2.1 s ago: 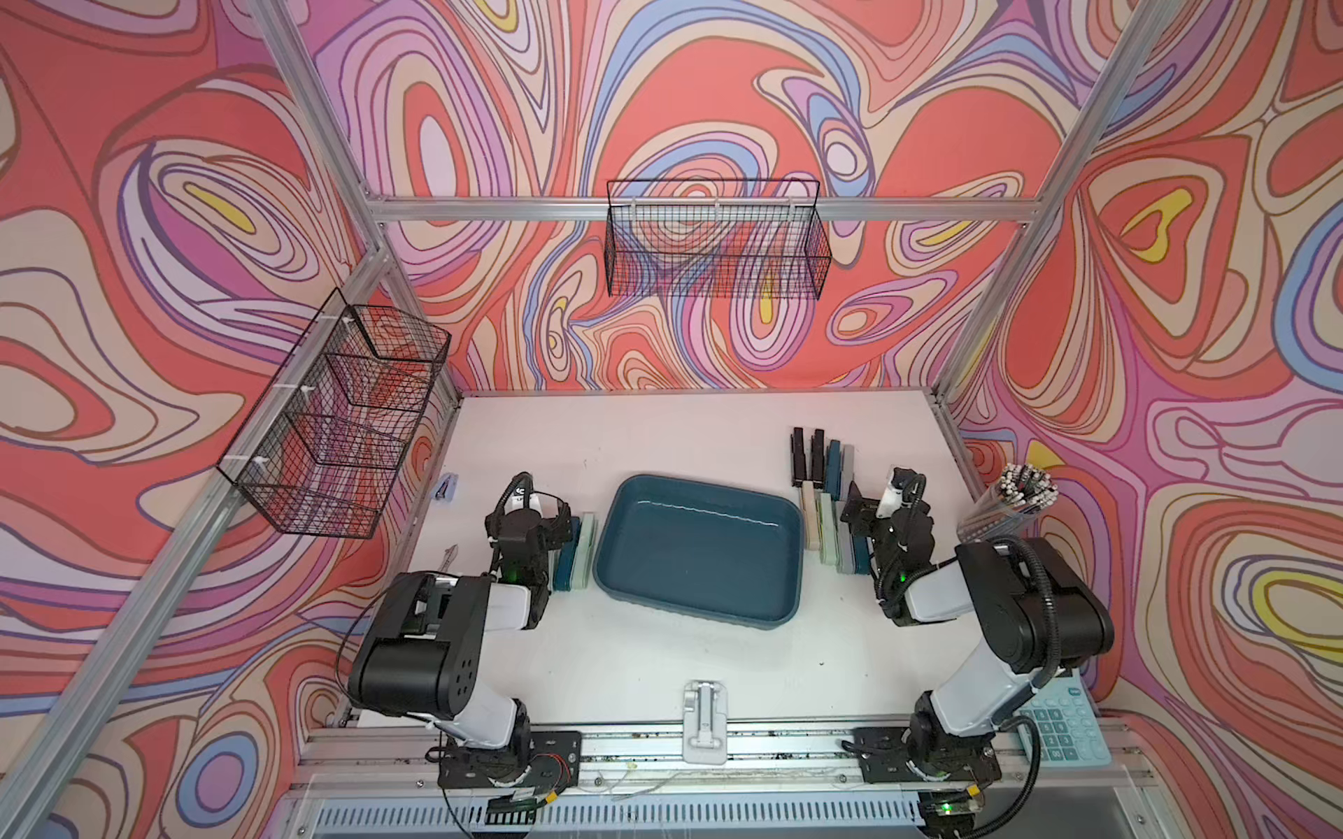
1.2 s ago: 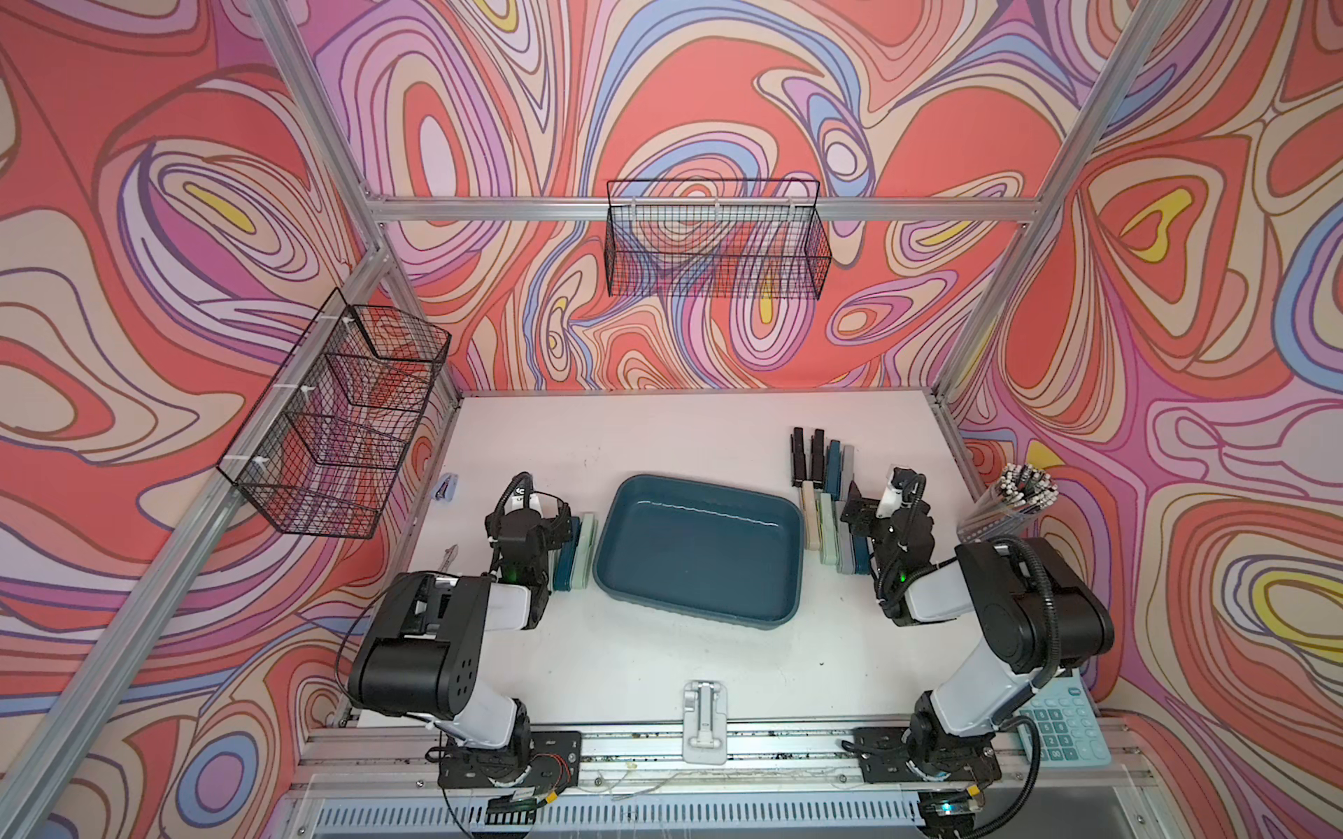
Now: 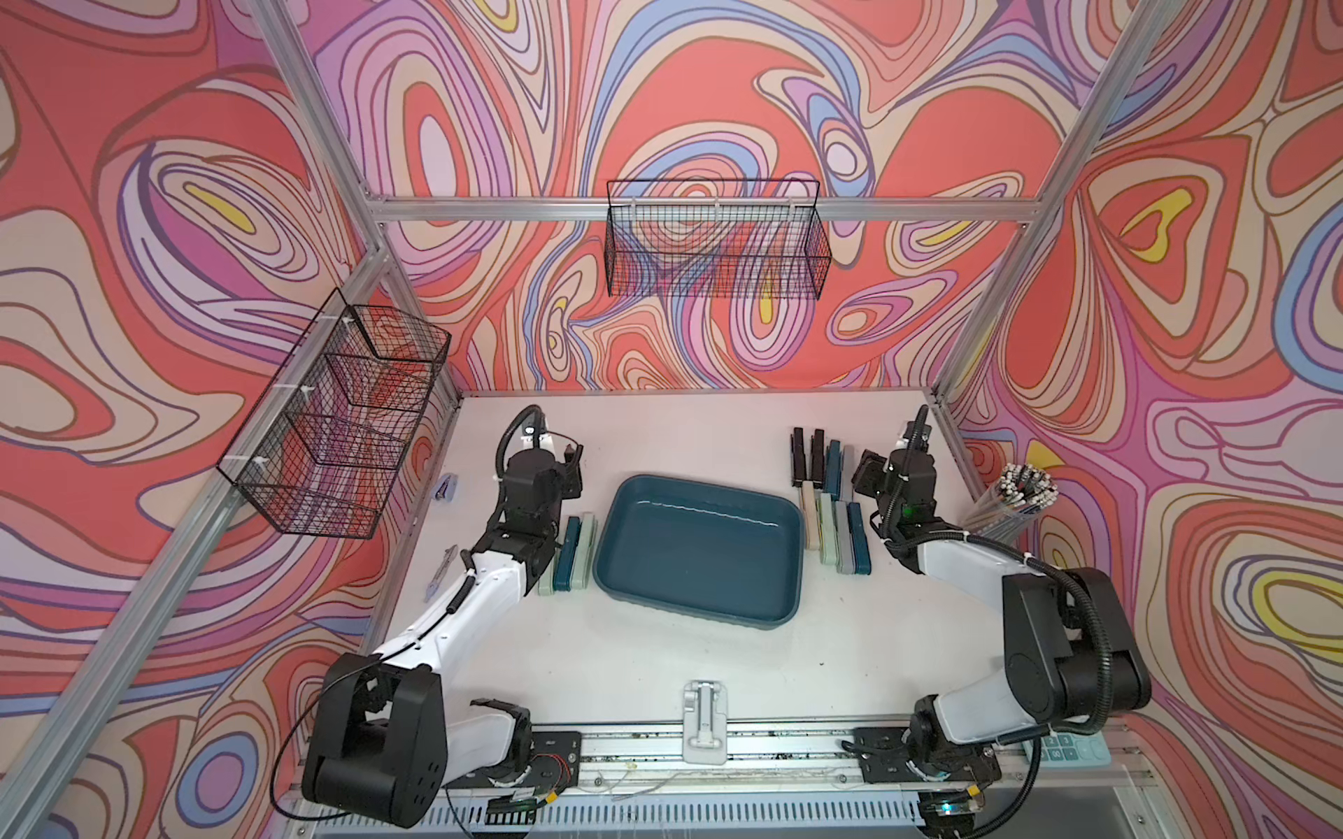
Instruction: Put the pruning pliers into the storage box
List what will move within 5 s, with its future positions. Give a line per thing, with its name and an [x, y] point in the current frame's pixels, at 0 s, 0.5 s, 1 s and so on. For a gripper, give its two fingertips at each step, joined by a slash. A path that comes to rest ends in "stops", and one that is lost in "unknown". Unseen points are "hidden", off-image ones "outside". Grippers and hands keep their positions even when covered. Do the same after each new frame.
robot's left gripper: [531, 454]/[565, 449] [578, 505]/[598, 506] [600, 506]/[616, 508] [606, 503]/[610, 503] [601, 503]/[603, 503] [591, 504]/[593, 504] [585, 503]/[587, 503] [586, 503]/[588, 503] [588, 504]/[590, 504] [591, 505]/[593, 505] [598, 507]/[600, 507]
robot's right gripper: [863, 454]/[894, 463] [829, 471]/[859, 479] [827, 473]/[857, 481] [828, 484]/[859, 493] [819, 514]/[846, 521] [799, 538]/[822, 545] [797, 546]/[820, 554] [797, 531]/[824, 539] [797, 522]/[816, 526] [803, 519]/[813, 521] [775, 485]/[786, 486]

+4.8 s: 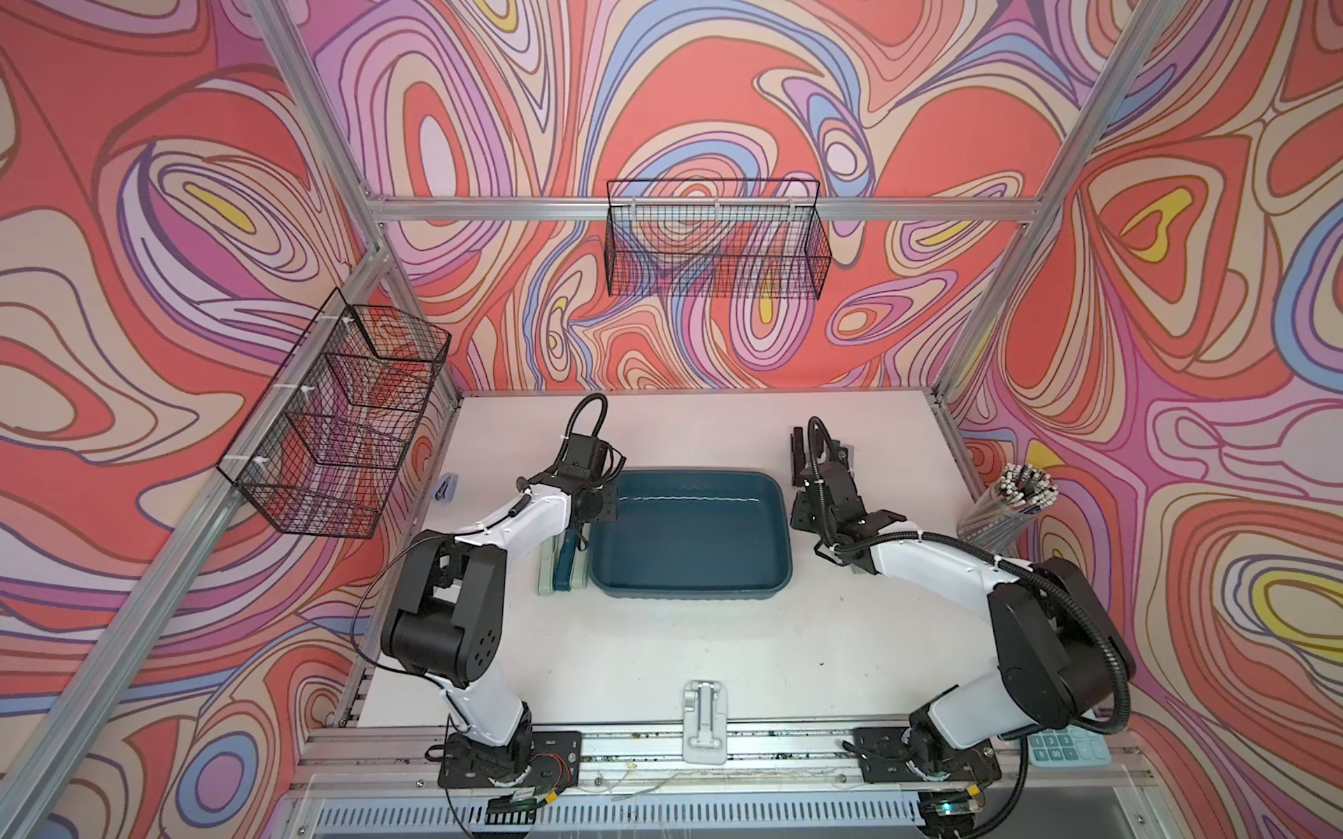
beige pruning pliers: hidden [707, 489] [651, 518] [643, 522] [635, 526] [627, 531] stops
robot's right gripper: [804, 503]/[815, 505] [705, 499]/[716, 499] [650, 521]/[660, 522] [624, 520]/[641, 521] [621, 517]/[636, 519] [644, 495]/[664, 498] [766, 480]/[787, 485] [831, 559]/[855, 567] [826, 562]/[852, 571] [819, 550]/[844, 557] [817, 535]/[831, 538]

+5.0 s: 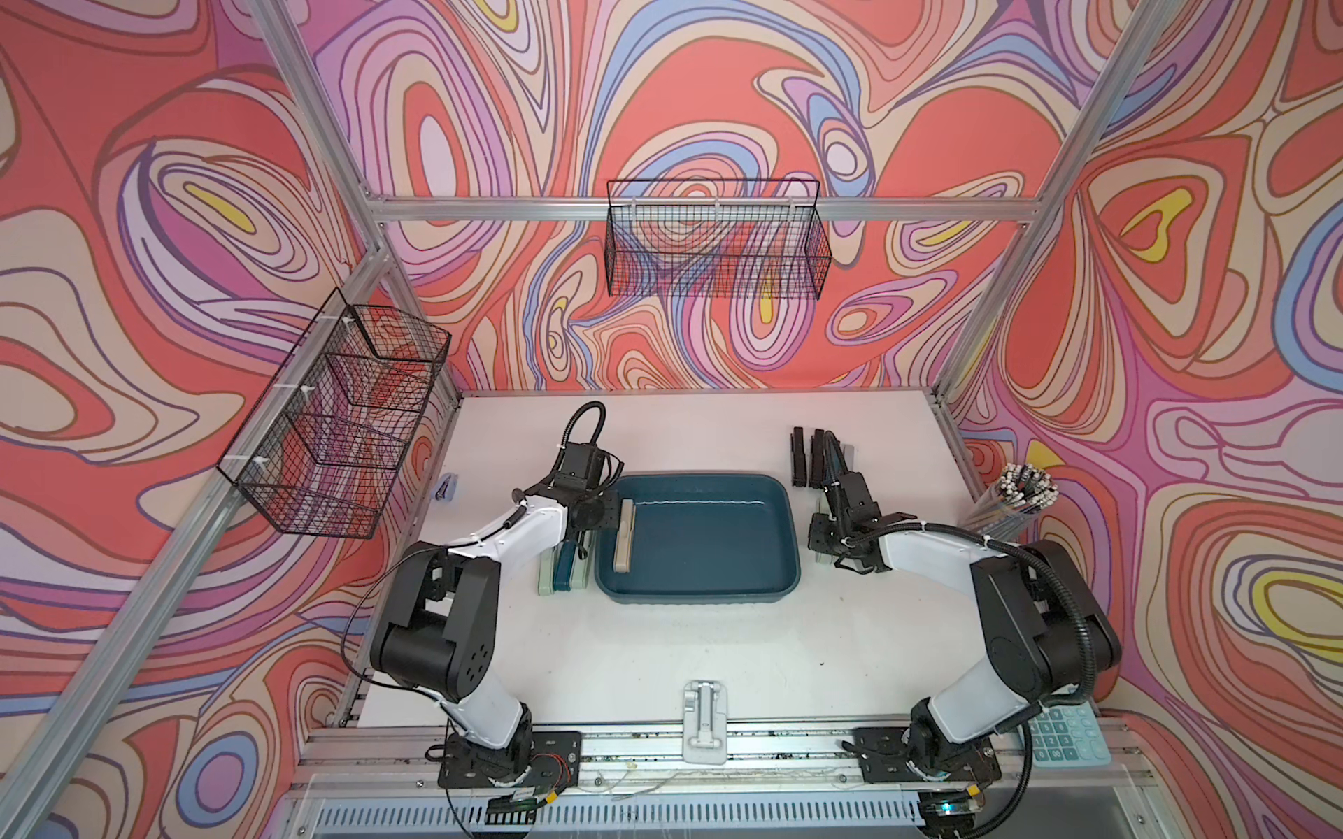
pale green pruning pliers: [823, 526] [823, 524] [793, 492] [726, 497] [667, 535] [655, 539] stops
robot's right gripper: [817, 535]/[831, 538] [821, 532]/[832, 534] [811, 488]/[822, 489] [722, 510]/[733, 509] [668, 547]/[678, 546] [651, 544]/[663, 545] [635, 539]/[652, 541] [636, 536]/[654, 537] [682, 505]/[702, 505] [813, 510]/[836, 515] [845, 559]/[873, 569]

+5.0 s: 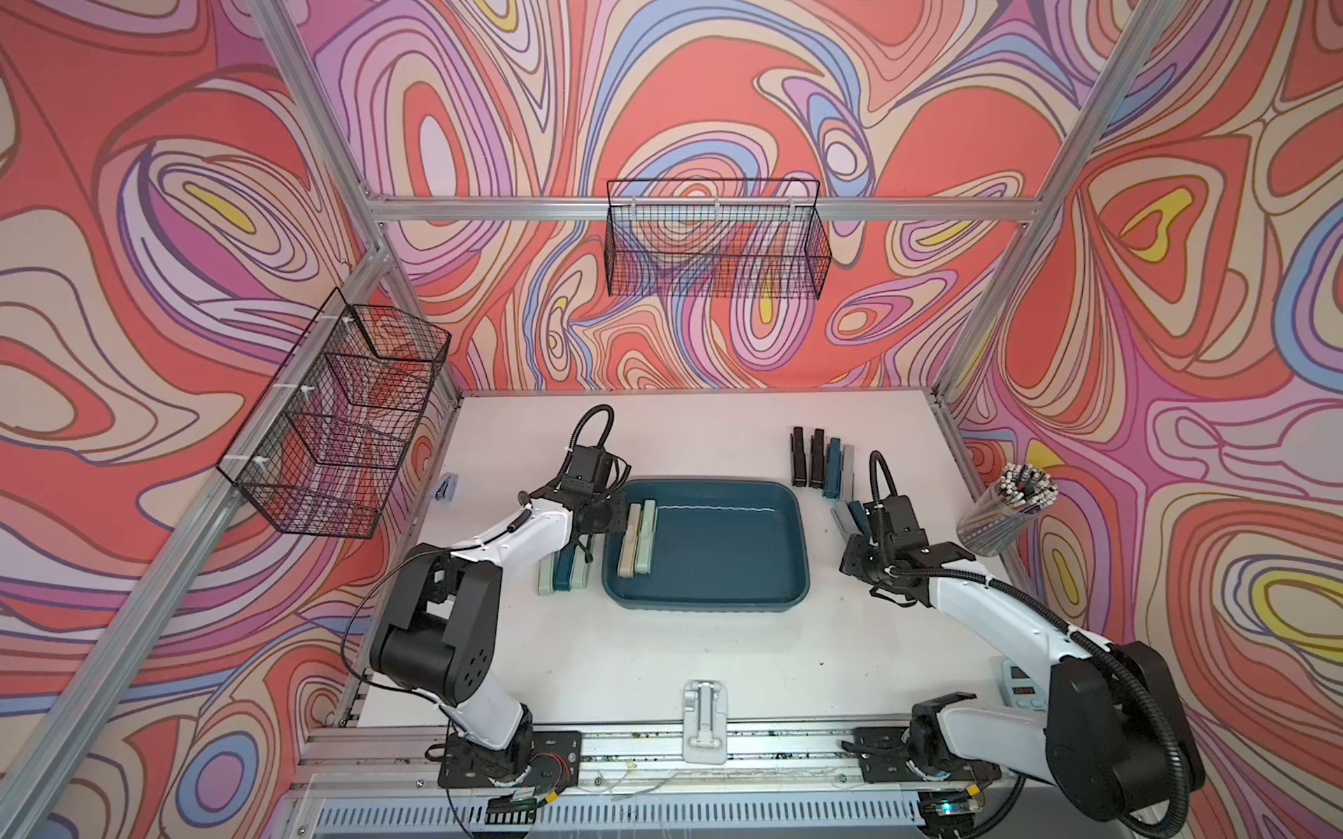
grey pruning pliers: [850, 535] [850, 535] [848, 533] [846, 533] [847, 534] [850, 531] [826, 508] [754, 499] [701, 523] [673, 531] [662, 534]
teal pruning pliers: [865, 533] [865, 531] [862, 526] [859, 523] [855, 513] [857, 506] stops
robot's right gripper: [845, 559]/[873, 569] [846, 562]/[879, 575] [844, 561]/[871, 571] [838, 561]/[858, 568] [835, 544]/[858, 551] [839, 543]/[851, 546] [831, 518]/[843, 520] [741, 509]/[753, 510] [692, 535]/[703, 536] [663, 534]/[677, 535] [651, 529]/[668, 531]

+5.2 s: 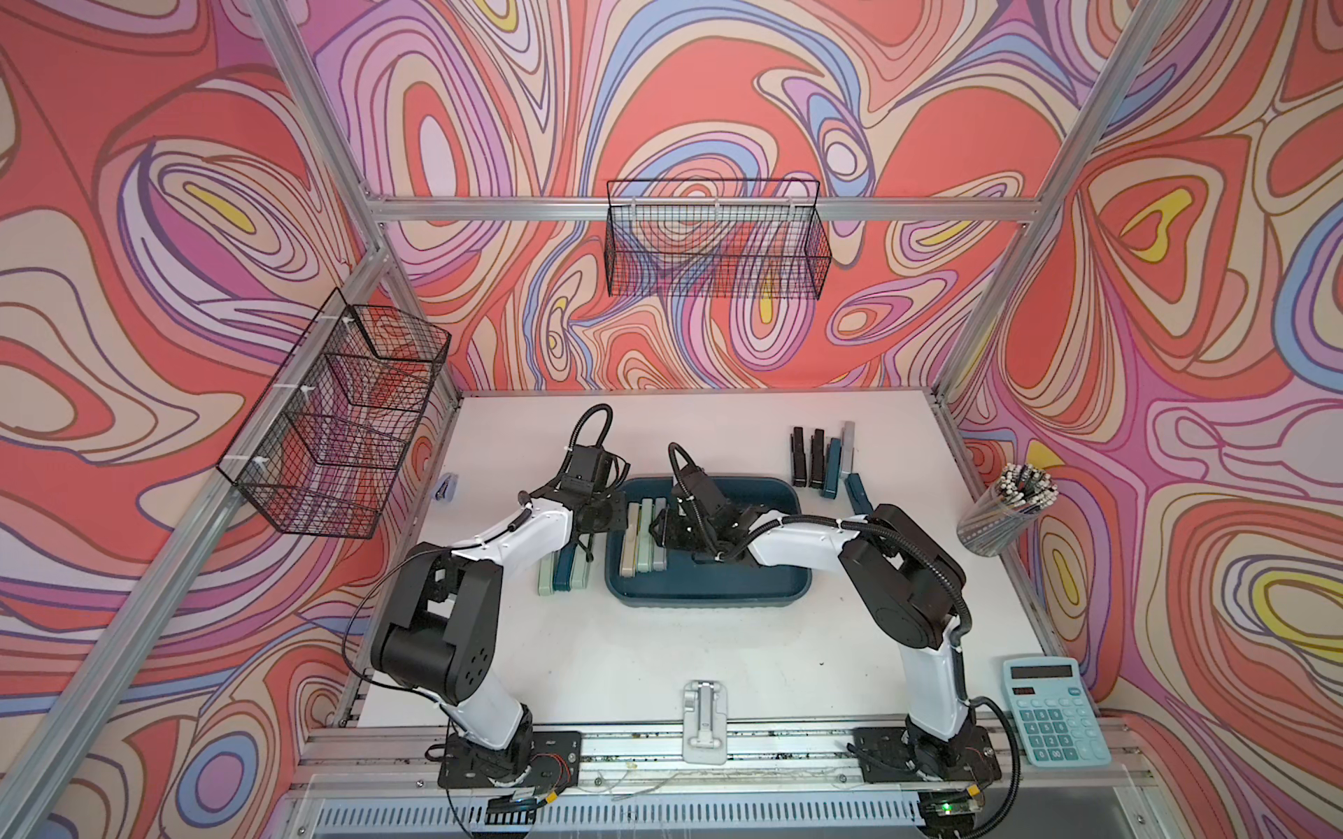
teal pruning pliers: [862, 501] [862, 501] [862, 501] [862, 501] [862, 501] [861, 501] [864, 495] [828, 484] [743, 491] [706, 526] [690, 531]
robot's right gripper: [650, 529]/[667, 531] [680, 501]/[703, 502] [788, 495]/[816, 497] [853, 515]/[886, 521] [856, 522]/[887, 527] [857, 520]/[875, 523] [862, 508]/[874, 510] [834, 492]/[847, 494] [730, 512]/[742, 513] [698, 543]/[710, 543] [681, 543]/[694, 544]

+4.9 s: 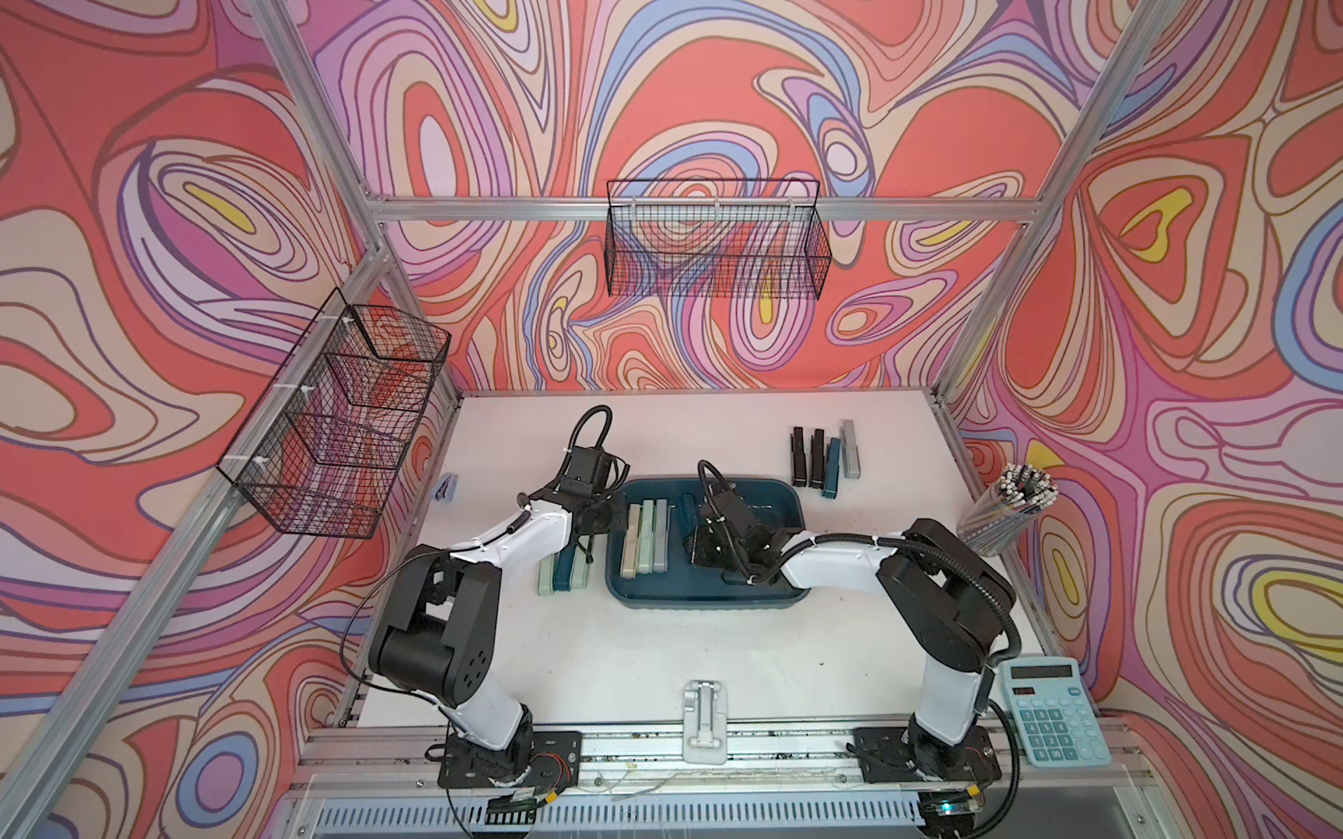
teal pruning pliers: [833, 468] [833, 468] [833, 468] hidden [833, 468] [833, 468] [833, 467] [832, 466] [835, 467] [829, 452] [783, 451]
robot's right gripper: [684, 542]/[696, 544] [671, 537]/[685, 539] [666, 536]/[683, 538] [737, 475]/[759, 479] [826, 485]/[854, 493] [818, 487]/[844, 492] [825, 489]/[849, 493] [825, 484]/[841, 487] [827, 488]/[839, 490] [828, 474]/[840, 476] [758, 493]/[770, 493]

